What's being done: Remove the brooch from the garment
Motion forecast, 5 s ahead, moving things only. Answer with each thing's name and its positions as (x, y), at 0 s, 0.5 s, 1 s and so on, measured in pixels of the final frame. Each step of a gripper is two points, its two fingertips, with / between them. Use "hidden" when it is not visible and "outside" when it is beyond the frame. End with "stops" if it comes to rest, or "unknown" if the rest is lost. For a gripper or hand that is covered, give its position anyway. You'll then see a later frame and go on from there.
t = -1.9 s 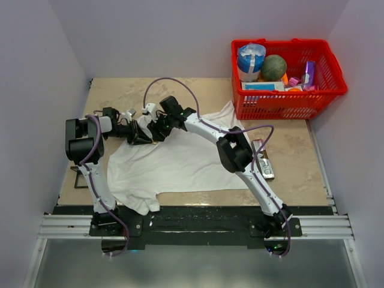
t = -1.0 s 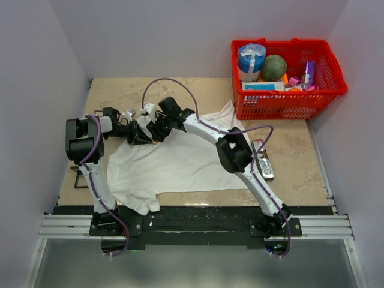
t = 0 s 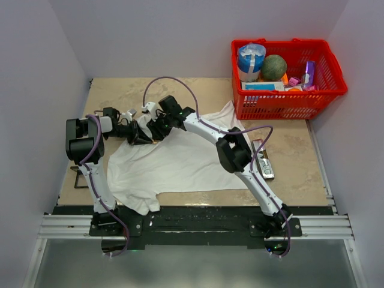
robot's left gripper: (152, 141)/(152, 141) (152, 141)/(152, 141) (153, 141)/(153, 141) (154, 141)/(154, 140) (154, 141)/(154, 140) (154, 139)/(154, 139) (146, 135)/(146, 134) (143, 129)/(144, 128) (142, 127)/(143, 126) (141, 124)/(142, 123) (136, 126)/(137, 125)
robot's right gripper: (154, 140)/(158, 133) (154, 140)/(158, 133) (154, 140)/(158, 134) (154, 140)/(158, 133) (156, 141)/(160, 134) (159, 141)/(162, 134) (168, 142)/(168, 134) (156, 139)/(156, 131) (157, 138)/(156, 131) (155, 139)/(154, 134) (156, 144)/(154, 140)

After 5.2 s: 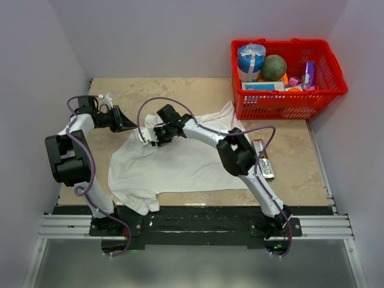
robot's left gripper: (136, 126)/(137, 126) (136, 127)/(137, 126) (144, 129)/(145, 128) (150, 124)/(153, 125) (155, 133)/(158, 135) (154, 136)/(159, 136) (156, 134)/(160, 132) (156, 133)/(159, 131) (156, 133)/(159, 131) (156, 133)/(159, 131) (153, 131)/(156, 129)
robot's right gripper: (156, 143)/(154, 140) (153, 133)/(153, 133) (158, 121)/(158, 120) (162, 124)/(162, 124) (165, 122)/(166, 121) (167, 121)/(168, 121) (166, 129)/(167, 128) (162, 130)/(164, 129) (160, 132)/(162, 130) (160, 134)/(161, 133) (163, 131)/(163, 131)

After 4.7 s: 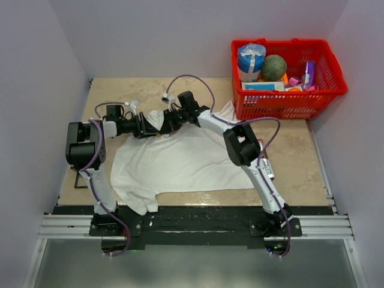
gold brooch: (159, 134) (161, 130) (160, 131) (160, 130) (156, 137) (155, 126) (158, 105) (161, 104) (162, 104) (162, 104) (166, 103)
robot's left gripper: (156, 134)/(159, 132) (154, 131)/(156, 130) (157, 131)/(159, 129) (159, 129)/(159, 129) (154, 135)/(154, 135) (147, 136)/(147, 136) (155, 104)/(155, 104) (158, 104)/(158, 104) (159, 104)/(159, 104) (159, 103)/(159, 103) (163, 102)/(163, 102)
robot's right gripper: (161, 133)/(161, 132) (163, 129)/(164, 129) (162, 129)/(162, 129) (162, 130)/(164, 130) (167, 128)/(170, 127) (169, 121)/(174, 119) (172, 95)/(178, 92) (168, 102)/(173, 100) (167, 100)/(171, 98) (170, 104)/(171, 102) (167, 106)/(168, 105)

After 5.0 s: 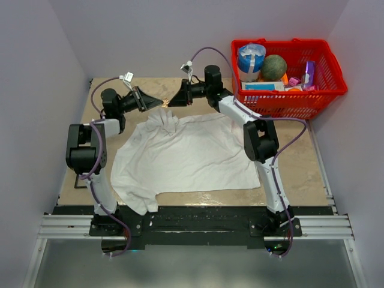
gold brooch: (166, 103) (166, 101) (165, 103) (166, 103) (167, 104) (168, 104) (169, 106) (169, 108) stops
robot's left gripper: (163, 102)/(163, 102) (163, 101)/(163, 101) (163, 103)/(165, 102) (158, 95)/(159, 96) (161, 99)/(162, 101) (165, 102)/(165, 102) (165, 103)/(165, 103) (166, 106)/(166, 106) (169, 107)/(169, 107) stops
robot's right gripper: (167, 106)/(168, 105) (167, 104)/(167, 104) (166, 105)/(166, 105) (169, 105)/(170, 105) (170, 107)/(170, 107) (170, 107)/(170, 107) (171, 106)/(172, 105) (174, 99)/(176, 97) (167, 101)/(170, 99) (166, 102)/(170, 100) (162, 104)/(167, 100)

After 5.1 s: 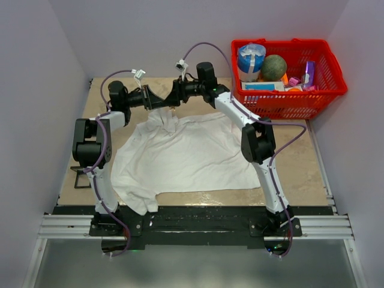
robot's right gripper: (163, 104)/(167, 99) (167, 99)/(171, 95) (173, 104)/(177, 99) (173, 98)/(177, 93) (172, 99)/(174, 96) (169, 103)/(171, 100) stops

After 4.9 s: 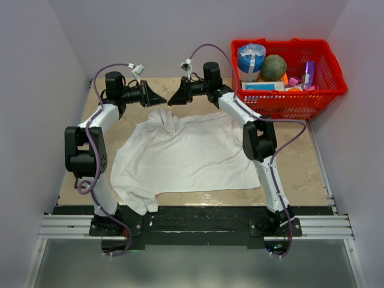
gold brooch: (170, 105) (170, 105) (170, 106) (171, 106) (172, 105) (173, 104) (157, 105) (139, 103) (116, 117) hidden hidden
white T-shirt: (182, 158) (182, 158) (182, 158) (182, 158) (182, 158) (182, 158) (182, 158) (182, 156) (182, 146) (182, 142) (182, 142)
robot's left gripper: (166, 101)/(166, 101) (166, 101)/(166, 101) (167, 101)/(167, 101) (167, 102)/(167, 102) (169, 102)/(169, 102) (169, 102)/(169, 102) (149, 102)/(149, 102) (134, 99)/(134, 99) (117, 111)/(117, 111) (81, 147)/(81, 147) (65, 179)/(65, 179)
robot's right gripper: (168, 104)/(169, 102) (168, 104)/(169, 102) (168, 104)/(170, 103) (169, 105)/(170, 104) (168, 104)/(170, 101) (176, 100)/(178, 98) (187, 119)/(189, 113) (182, 130)/(184, 125) (186, 107)/(191, 103) (183, 111)/(192, 104) (184, 104)/(194, 96)

